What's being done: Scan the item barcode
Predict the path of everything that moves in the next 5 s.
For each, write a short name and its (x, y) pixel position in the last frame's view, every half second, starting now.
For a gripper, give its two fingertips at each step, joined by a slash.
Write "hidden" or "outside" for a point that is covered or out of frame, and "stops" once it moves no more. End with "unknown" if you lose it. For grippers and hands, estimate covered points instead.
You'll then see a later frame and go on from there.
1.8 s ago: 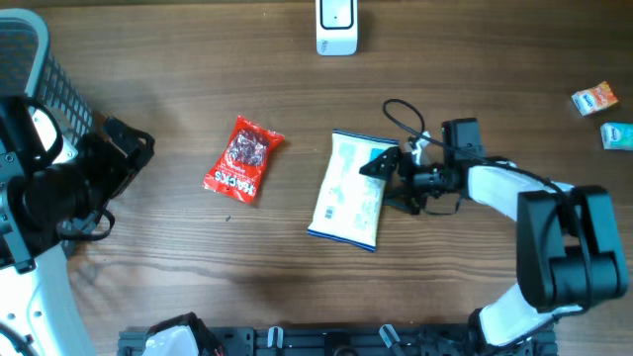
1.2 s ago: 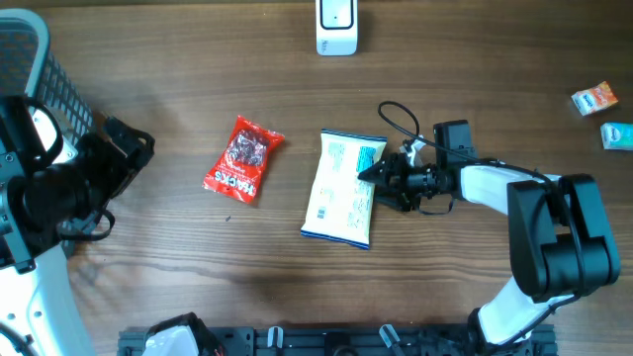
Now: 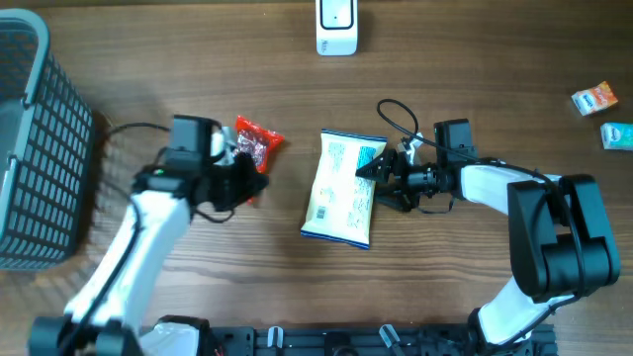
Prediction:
white snack bag with blue edges: (343, 188) (343, 188) (344, 188) (344, 186) (341, 182) (343, 178) (346, 174) (347, 171) (351, 160) (372, 117) (386, 101)
robot's left gripper: (266, 182)/(266, 182) (292, 180)/(292, 180) (316, 174)/(316, 174) (313, 177)/(313, 177) (314, 178)/(314, 178) (314, 178)/(314, 178) (314, 178)/(314, 178) (314, 178)/(314, 178) (306, 184)/(306, 184) (255, 205)/(281, 177) (253, 204)/(283, 171)
robot's right gripper: (357, 175)/(372, 196) (357, 175)/(372, 196) (357, 175)/(372, 196) (357, 177)/(371, 199) (343, 166)/(359, 182) (343, 156)/(356, 163) (332, 164)/(343, 170) (346, 159)/(350, 162) (349, 152)/(349, 153) (388, 94)/(388, 95) (392, 97)/(392, 98)

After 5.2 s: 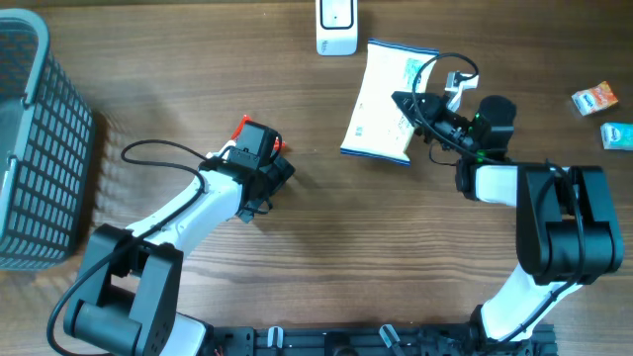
white snack bag with blue edges: (389, 102) (440, 61) (419, 36) (374, 20) (330, 7) (346, 8) (461, 44) (613, 107) (606, 111) (600, 114) (600, 114)
robot's right gripper: (394, 95)/(395, 96) (437, 58)/(438, 58) (413, 40)/(415, 40) outside outside (309, 3)/(309, 1) (567, 21)/(568, 21) (601, 94)/outside (570, 97)/(616, 104) (604, 82)/outside (423, 98)/(451, 120)

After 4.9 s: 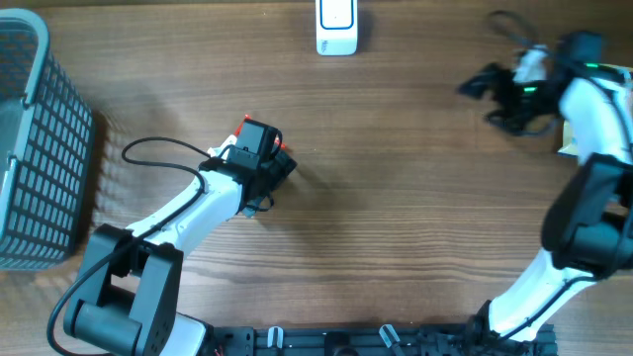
red Hacks candy bag: (246, 159) (246, 159) (245, 160) (245, 158) (244, 157) (244, 157) (244, 158) (247, 158) (247, 158) (306, 176) (345, 174)
robot's left gripper: (256, 196)/(285, 164) (243, 212)/(282, 185) (209, 163)/(233, 146) (243, 144)/(243, 144) (251, 141)/(251, 141) (257, 139)/(257, 139) (274, 142)/(274, 142) (216, 129)/(219, 126) (200, 152)/(200, 152) (285, 177)/(285, 177) (328, 170)/(328, 170)
robot's right gripper: (452, 92)/(478, 117) (375, 118)/(411, 128) (377, 94)/(414, 99) stops

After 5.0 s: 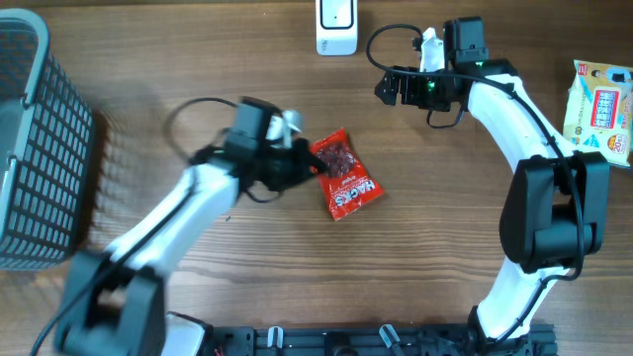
red Hacks candy bag: (345, 174) (345, 174) (345, 174) (345, 174) (345, 174) (353, 163) (318, 173) (306, 190) (313, 199) (320, 209) (329, 214)
robot's left gripper: (328, 170)/(328, 170) (225, 184)/(262, 156) (229, 204)/(265, 177) (205, 220)/(237, 186) (194, 226)/(224, 190) stops
robot's right gripper: (377, 91)/(414, 96) (376, 81)/(413, 88) (337, 145)/(379, 143) (300, 181)/(338, 154) (312, 184)/(348, 158) (344, 163)/(351, 159) (315, 167)/(316, 166) (305, 184)/(305, 184) (346, 189)/(371, 193) (337, 161)/(338, 161) (314, 196)/(314, 196)

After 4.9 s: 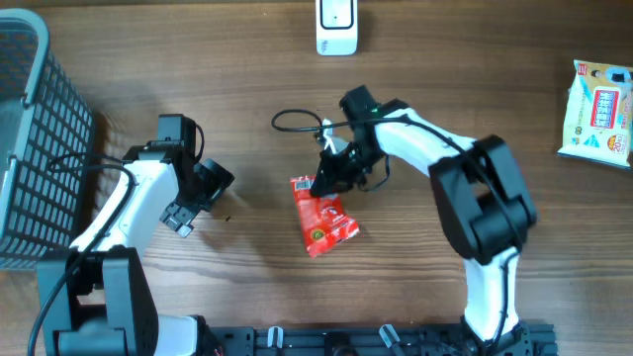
red Hacks candy bag: (323, 214) (344, 217) (348, 216) (367, 212) (372, 213) (384, 209) (392, 207) (386, 207) (383, 203) (378, 185) (373, 175)
robot's right gripper: (311, 194)/(312, 194) (343, 159)/(344, 159) (334, 221)/(334, 221) (352, 178)/(352, 178) (367, 219)/(367, 219) (405, 177)/(409, 179) (392, 195)/(424, 206) (389, 208)/(403, 214) (394, 211)/(396, 212) (390, 162)/(391, 162) (387, 171)/(409, 173)

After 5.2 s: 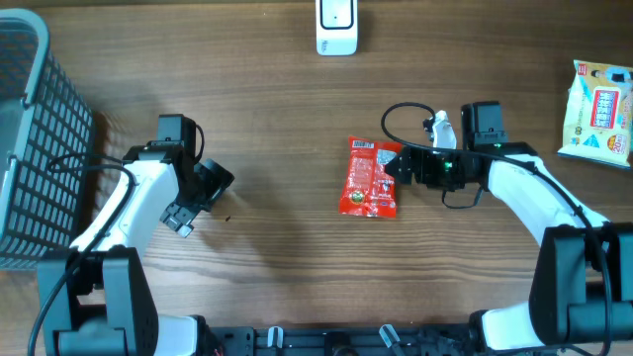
red Hacks candy bag: (371, 178) (371, 178) (371, 178) (375, 180) (379, 183) (374, 185) (376, 179) (381, 139) (389, 73) (379, 30) (344, 17)
robot's left gripper: (194, 225)/(224, 189) (202, 215)/(230, 179) (319, 173)/(320, 173) (341, 161)/(341, 161) (362, 174)/(362, 174) (352, 176)/(352, 176) (342, 178)/(342, 178) (261, 197)/(284, 160) (256, 197)/(279, 159) stops
robot's right gripper: (386, 169)/(415, 175) (384, 168)/(414, 186) (384, 166)/(414, 188) (384, 166)/(414, 188) (364, 168)/(393, 186) (370, 179)/(377, 184) (370, 181)/(371, 182) (380, 149)/(381, 149) (407, 56)/(410, 56) (356, 12)/(358, 11) (339, 19)/(340, 17)

